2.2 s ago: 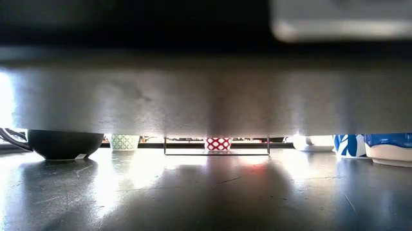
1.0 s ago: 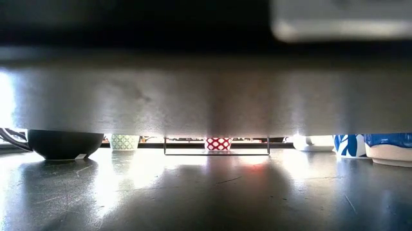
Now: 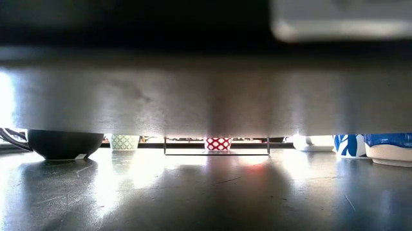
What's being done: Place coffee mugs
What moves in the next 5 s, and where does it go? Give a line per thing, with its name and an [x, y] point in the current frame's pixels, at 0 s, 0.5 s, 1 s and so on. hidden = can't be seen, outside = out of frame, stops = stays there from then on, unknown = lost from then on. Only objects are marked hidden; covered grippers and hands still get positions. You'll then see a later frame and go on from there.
white mug with black lettering: [312, 135] [312, 135] [312, 135] [310, 135] [308, 134] [304, 134] [292, 134] [283, 135] [283, 135] [284, 135] hidden

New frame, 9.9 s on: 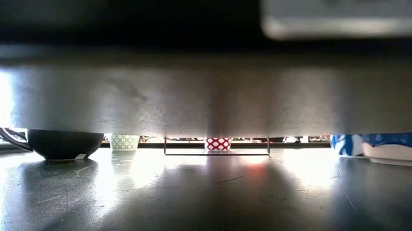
blue and beige mug: [391, 139] [384, 128] hidden hidden hidden hidden hidden hidden hidden hidden hidden

